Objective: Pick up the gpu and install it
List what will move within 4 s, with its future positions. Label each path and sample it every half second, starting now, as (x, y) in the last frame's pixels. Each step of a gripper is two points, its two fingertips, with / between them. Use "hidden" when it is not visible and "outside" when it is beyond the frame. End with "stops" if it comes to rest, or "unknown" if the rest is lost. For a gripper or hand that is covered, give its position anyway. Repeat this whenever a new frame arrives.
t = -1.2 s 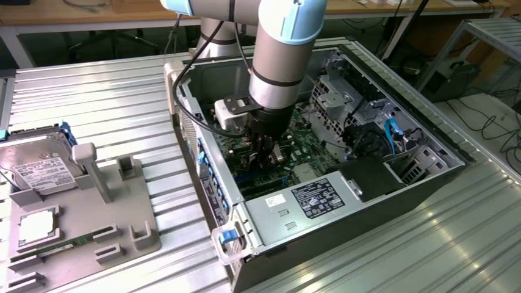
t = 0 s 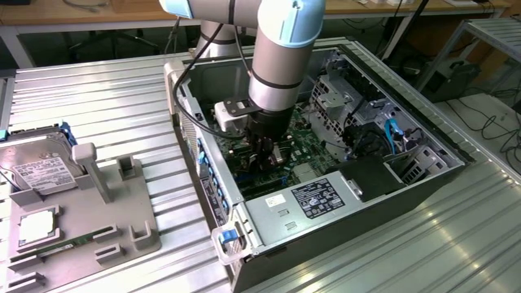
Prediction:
gripper: (254, 165)/(258, 172) (254, 166)/(258, 173) (254, 165)/(258, 174) (255, 157)/(261, 169) (256, 148)/(263, 161) (258, 140)/(265, 153) (259, 136)/(266, 148) (261, 140)/(264, 145) (262, 142)/(262, 143)

